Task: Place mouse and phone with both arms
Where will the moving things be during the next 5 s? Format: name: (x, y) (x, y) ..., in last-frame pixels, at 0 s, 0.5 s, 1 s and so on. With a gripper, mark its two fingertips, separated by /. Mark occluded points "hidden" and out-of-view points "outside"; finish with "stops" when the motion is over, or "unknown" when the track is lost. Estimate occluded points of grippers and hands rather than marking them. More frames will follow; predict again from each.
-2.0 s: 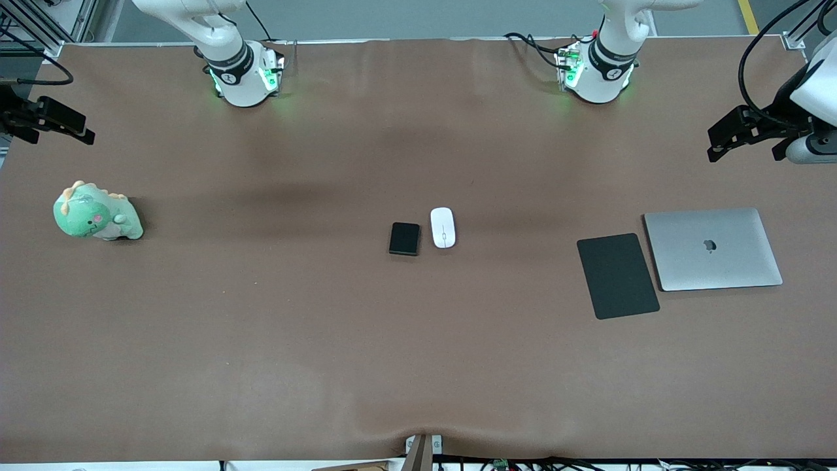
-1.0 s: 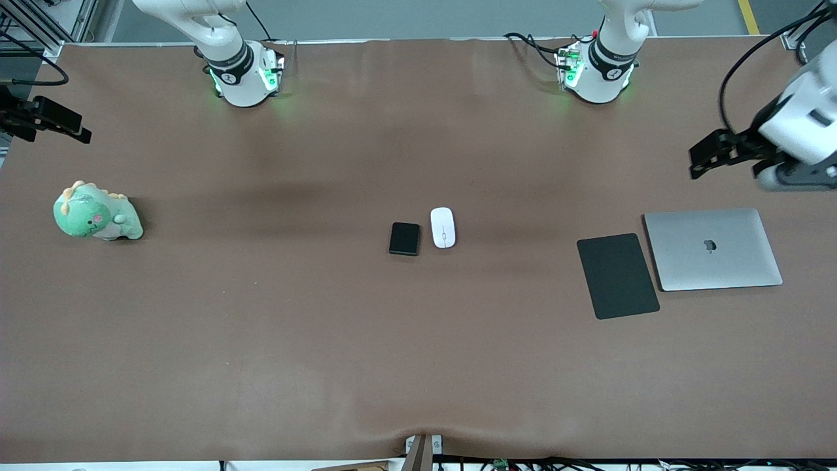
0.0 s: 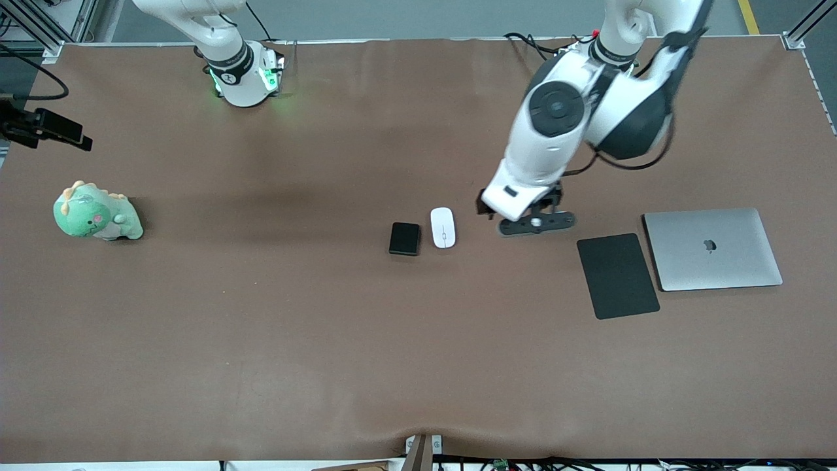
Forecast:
white computer mouse: (443, 228) (443, 228) (443, 228) (443, 228) (443, 228) (443, 228) (443, 228) (443, 228) (447, 229) (459, 236) (472, 242)
robot's left gripper: (491, 215)/(534, 210) (455, 230)/(492, 225) (442, 226)/(476, 220) (435, 230)/(467, 224) (432, 227)/(462, 222) (429, 227)/(458, 222) (431, 227)/(457, 223) (431, 228)/(454, 224) (431, 228)/(452, 226) (428, 233)/(450, 230) (448, 238)/(471, 235)
robot's right gripper: (40, 144)/(90, 146) (53, 156)/(101, 159) (74, 170)/(121, 172) (116, 194)/(161, 195) (152, 202)/(194, 203) (197, 206)/(238, 210) (224, 209)/(264, 212) (258, 213)/(298, 217) (291, 218)/(330, 224) (323, 224)/(359, 231) (352, 231)/(386, 239)

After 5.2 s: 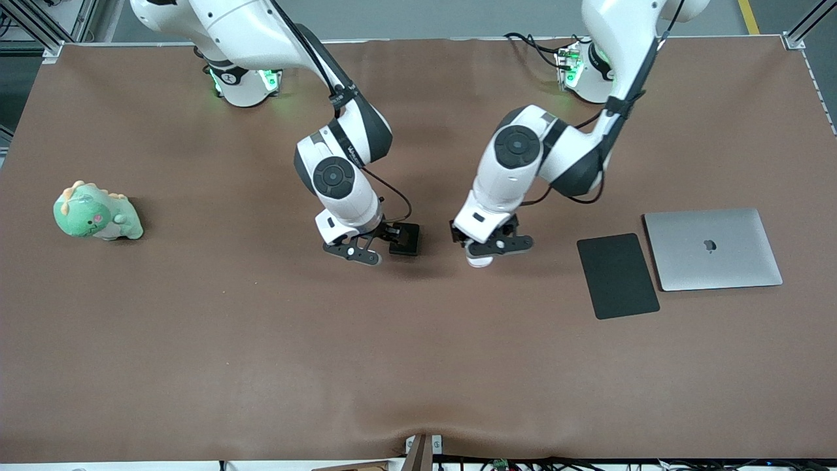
white computer mouse: (477, 245) (531, 255) (585, 266) (610, 271) stops
small black phone: (404, 238) (404, 238) (404, 238) (404, 238) (404, 238) (387, 241) (358, 246) (323, 243) (290, 232) (261, 229) (235, 228)
robot's left gripper: (463, 244)/(487, 240) (525, 255)/(551, 252) (580, 269)/(606, 266) (598, 269)/(623, 265) (604, 279)/(627, 276) (599, 275)/(620, 271) (603, 274)/(624, 271) (606, 284)/(640, 280) (680, 286)/(725, 277) (722, 214)/(777, 203) (716, 186)/(771, 177)
robot's right gripper: (364, 233)/(397, 242) (378, 236)/(410, 243) (388, 232)/(420, 239) (394, 231)/(425, 236) (395, 235)/(422, 238) (372, 238)/(399, 245) (347, 234)/(375, 242) (310, 232)/(338, 239) (279, 222)/(307, 227) (249, 220)/(276, 224) (224, 221)/(250, 223)

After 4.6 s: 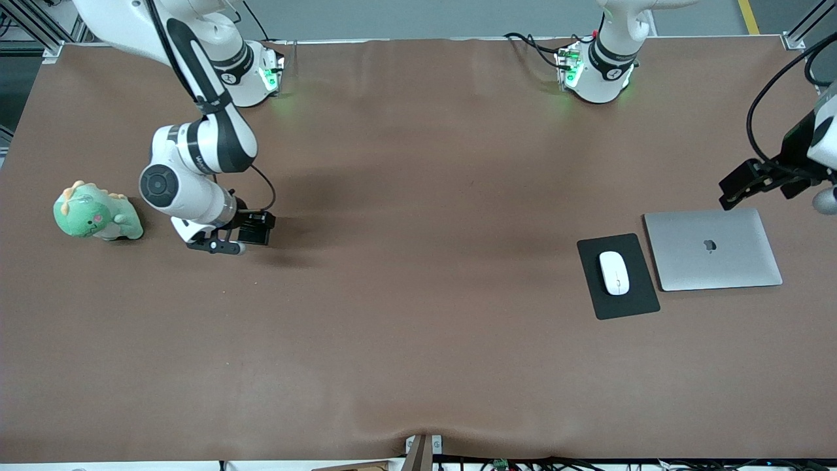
small black phone: (255, 229) (230, 228) (215, 225) (199, 222) stops
robot's left gripper: (726, 205)/(783, 194) (713, 182)/(767, 173) (717, 177)/(771, 169) (713, 171)/(766, 163) (699, 171)/(753, 165) (698, 171)/(752, 165) (707, 169)/(762, 162) (710, 169)/(765, 162) (716, 169)/(771, 162) (710, 169)/(765, 163) (708, 173)/(763, 167)
robot's right gripper: (243, 221)/(270, 224) (216, 221)/(243, 224) (189, 220)/(215, 221) (181, 217)/(206, 218) (178, 216)/(208, 218) (166, 227)/(198, 227) (138, 233)/(174, 231) (102, 242)/(143, 237) (53, 245)/(100, 238) (27, 210)/(74, 204) (1, 171)/(52, 166)

